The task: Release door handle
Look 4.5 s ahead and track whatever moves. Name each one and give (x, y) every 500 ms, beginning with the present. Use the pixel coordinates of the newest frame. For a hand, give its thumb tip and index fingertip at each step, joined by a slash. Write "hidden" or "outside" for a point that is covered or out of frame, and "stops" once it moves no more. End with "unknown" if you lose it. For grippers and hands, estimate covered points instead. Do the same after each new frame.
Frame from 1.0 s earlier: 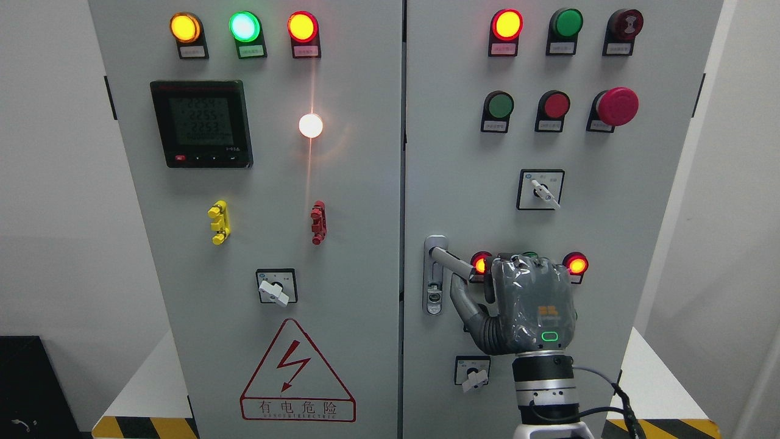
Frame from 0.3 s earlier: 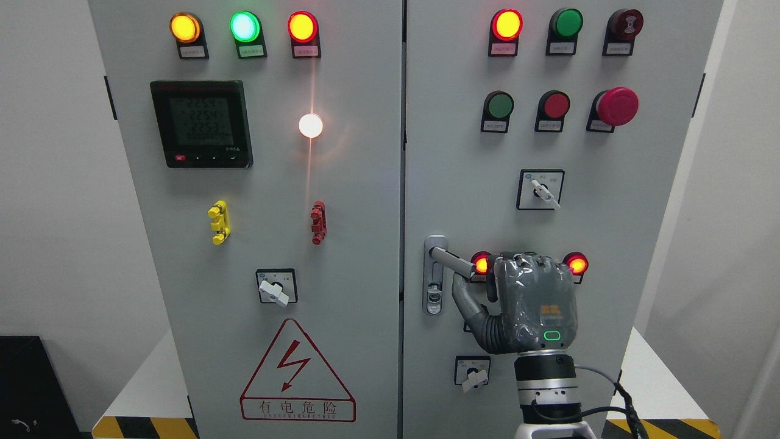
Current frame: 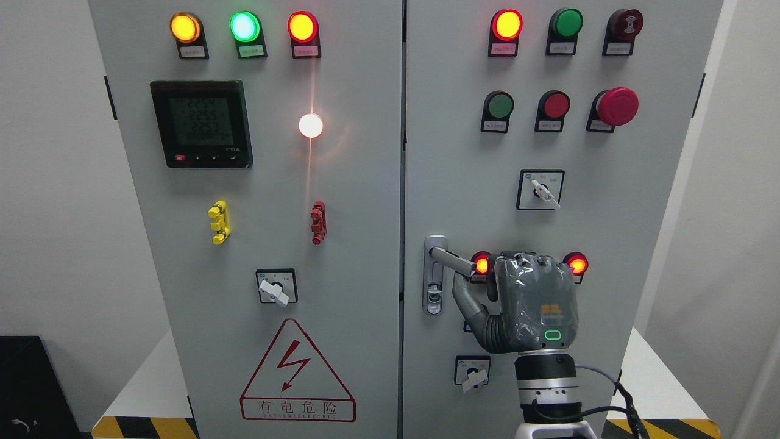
grey five-fingered robot hand: (458, 276)/(490, 263) (462, 276)/(494, 265) (462, 276)/(494, 265) (462, 276)/(494, 266) (462, 282)/(494, 273) (460, 302)/(493, 289) (462, 334)/(493, 314) (476, 373)/(500, 334) (518, 398)/(548, 320) (552, 395)/(588, 316)

